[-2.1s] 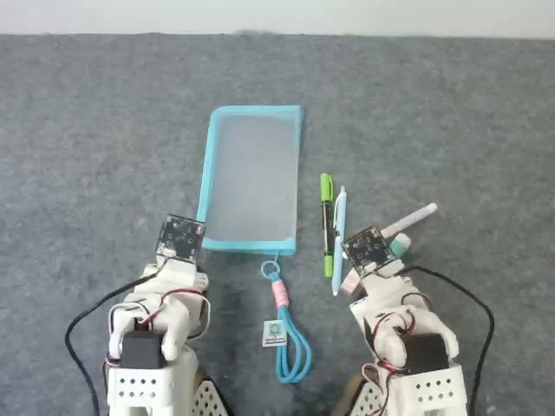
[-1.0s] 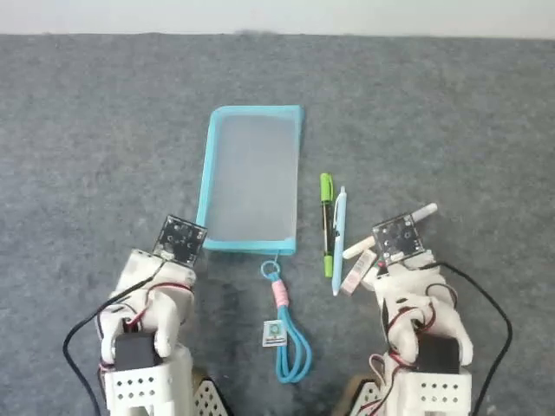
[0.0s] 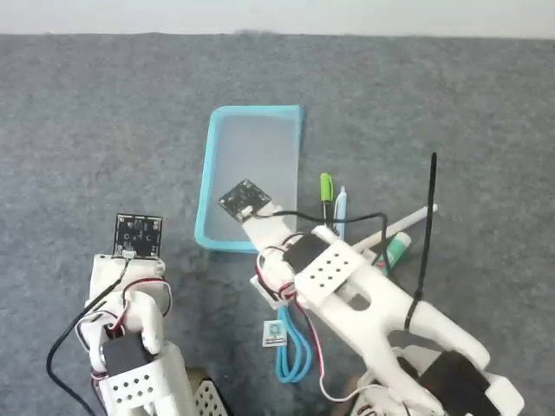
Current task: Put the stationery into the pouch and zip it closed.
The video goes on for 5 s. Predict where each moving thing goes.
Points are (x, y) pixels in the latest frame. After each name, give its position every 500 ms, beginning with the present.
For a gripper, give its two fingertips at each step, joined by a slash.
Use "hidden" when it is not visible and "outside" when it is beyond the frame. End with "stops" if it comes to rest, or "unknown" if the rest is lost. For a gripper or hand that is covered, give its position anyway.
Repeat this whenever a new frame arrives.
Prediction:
blue mesh zipper pouch: (251, 179) (251, 179) (251, 179) (251, 179) (252, 179) (271, 161) (272, 169) (263, 153) (226, 163) (226, 189) (227, 200)
left gripper: (140, 250)/(147, 250) (140, 250)/(147, 250) (140, 250)/(147, 250) (140, 250)/(147, 250) (140, 250)/(147, 250) (137, 206)/(172, 203) (187, 180)/(227, 185) (240, 206)/(270, 220) (176, 202)/(215, 207) (153, 209)/(197, 216) (174, 217)/(228, 235)
right gripper: (260, 260)/(286, 243) (265, 276)/(287, 262) (271, 292)/(287, 282) (279, 287)/(287, 282) (315, 257)/(323, 252) (349, 211)/(358, 206) (330, 201)/(339, 196) (302, 183)/(311, 177) (276, 236)/(284, 229) (282, 257)/(290, 250) (282, 251)/(290, 244)

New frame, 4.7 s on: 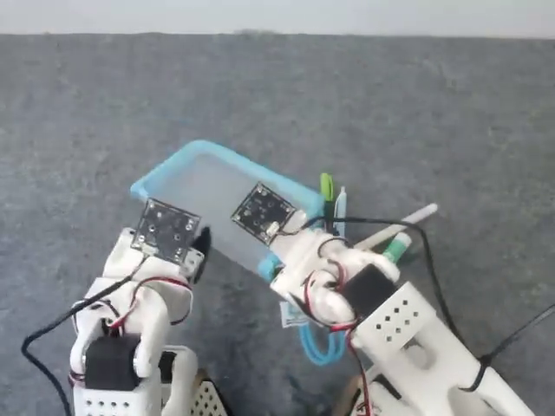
blue mesh zipper pouch: (229, 204) (227, 198) (224, 193) (222, 188) (229, 174) (236, 159) (236, 159) (227, 152) (227, 154) (226, 157) (225, 161)
left gripper: (165, 216)/(208, 227) (180, 218)/(241, 240) (193, 219)/(266, 249) (195, 216)/(262, 245) (185, 213)/(256, 235) (175, 211)/(250, 225) (173, 221)/(238, 232) (139, 212)/(218, 212) (142, 214)/(216, 215) (146, 216)/(215, 217) (150, 219)/(213, 221)
right gripper: (283, 259)/(290, 252) (282, 246)/(290, 239) (280, 235)/(288, 228) (276, 235)/(284, 228) (284, 244)/(293, 238) (292, 254)/(301, 247) (279, 272)/(288, 265) (266, 264)/(275, 257) (264, 262)/(273, 255) stops

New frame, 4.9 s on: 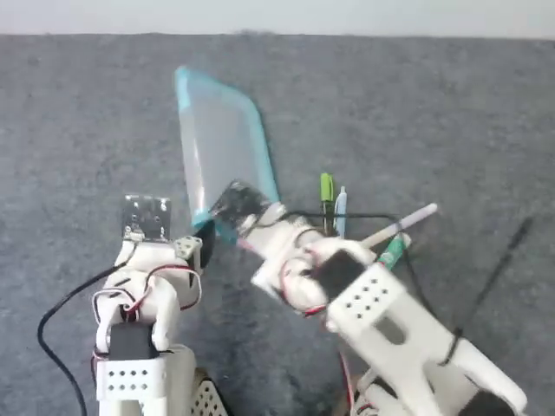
blue mesh zipper pouch: (225, 159) (221, 167) (219, 172) (224, 169) (230, 167) (234, 168) (235, 173) (233, 174) (236, 168) (230, 164) (228, 167)
left gripper: (149, 218)/(213, 219) (152, 224)/(212, 227) (155, 228)/(213, 233) (158, 227)/(220, 234) (160, 225)/(227, 235) (165, 223)/(235, 235) (171, 222)/(245, 235) (169, 219)/(236, 229) (171, 216)/(218, 222) (180, 218)/(204, 223) (145, 219)/(173, 219)
right gripper: (261, 257)/(270, 250) (258, 269)/(267, 263) (258, 276)/(266, 269) (267, 259)/(276, 252) (277, 243)/(286, 236) (283, 237)/(291, 230) (283, 245)/(291, 238) (283, 253)/(293, 245) (283, 261)/(300, 247) (279, 270)/(302, 249) (262, 271)/(285, 251)

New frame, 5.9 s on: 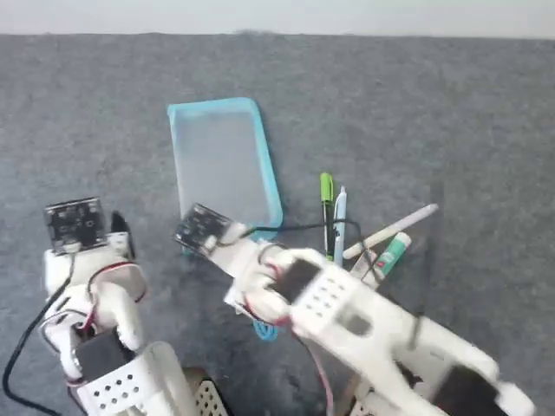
blue mesh zipper pouch: (225, 173) (225, 173) (229, 174) (242, 180) (249, 185) (247, 185) (244, 183) (243, 174) (252, 175) (248, 178) (248, 178)
left gripper: (82, 220)/(116, 211) (71, 221)/(100, 212) (78, 219)/(105, 212) (118, 219)/(157, 220) (158, 222)/(214, 235) (177, 220)/(248, 243) (171, 214)/(240, 230) (172, 212)/(237, 222) (187, 214)/(225, 222) (195, 218)/(206, 220) (194, 217)/(205, 220)
right gripper: (233, 273)/(255, 254) (233, 280)/(247, 268) (242, 267)/(251, 259) (271, 250)/(279, 243) (284, 244)/(293, 237) (276, 235)/(285, 228) (274, 238)/(282, 231) (268, 250)/(277, 243) (265, 264)/(273, 257) (299, 250)/(308, 244) (327, 240)/(336, 234)

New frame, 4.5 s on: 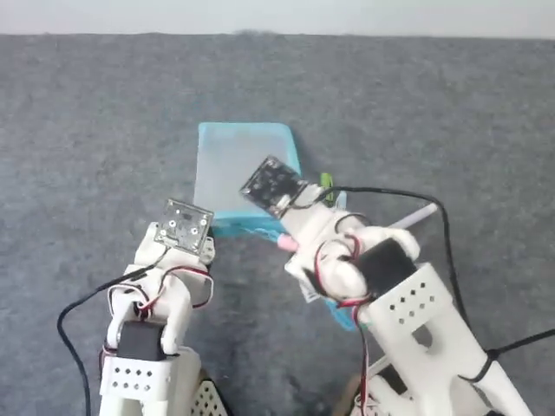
blue mesh zipper pouch: (248, 178) (248, 178) (248, 178) (248, 178) (241, 180) (238, 183) stops
left gripper: (195, 218)/(206, 220) (194, 217)/(205, 220) (193, 217)/(203, 220) (191, 217)/(200, 220) (186, 218)/(197, 221) (178, 221)/(188, 223) (173, 223)/(183, 224) stops
right gripper: (299, 250)/(308, 244) (327, 240)/(336, 234) (349, 231)/(357, 226) (366, 229)/(376, 224) (322, 269)/(332, 261) (366, 252)/(390, 241) (375, 255)/(404, 246) (385, 259)/(414, 255) (401, 246)/(428, 248) (392, 211)/(423, 214) (376, 224)/(409, 223)

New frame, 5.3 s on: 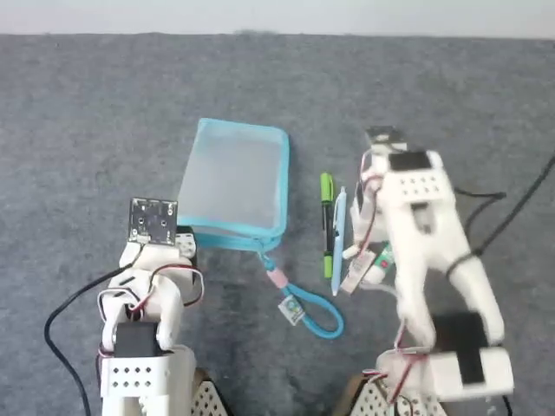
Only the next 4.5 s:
blue mesh zipper pouch: (234, 185) (234, 185) (234, 185) (237, 184) (251, 179) (255, 180) (265, 181) (266, 180) (280, 186) (268, 190)
green and white glue stick: (387, 259) (387, 261) (399, 263) (391, 255) (317, 245) (295, 261) (298, 234) (287, 214) (287, 219) (286, 178)
left gripper: (173, 224)/(183, 225) (173, 224)/(183, 225) (174, 225)/(184, 227) (178, 224)/(187, 226) (192, 221)/(202, 224) (197, 222)/(208, 225) (218, 226)/(228, 229) (230, 228)/(240, 232) (235, 229)/(244, 234) (201, 226)/(210, 229)
right gripper: (366, 232)/(400, 228) (369, 260)/(400, 259) (389, 259)/(410, 262) (382, 258)/(401, 257) (314, 257)/(331, 247) (295, 272)/(308, 258) (295, 245)/(309, 231) (286, 225)/(303, 210) (289, 217)/(311, 204) (341, 217)/(367, 210)

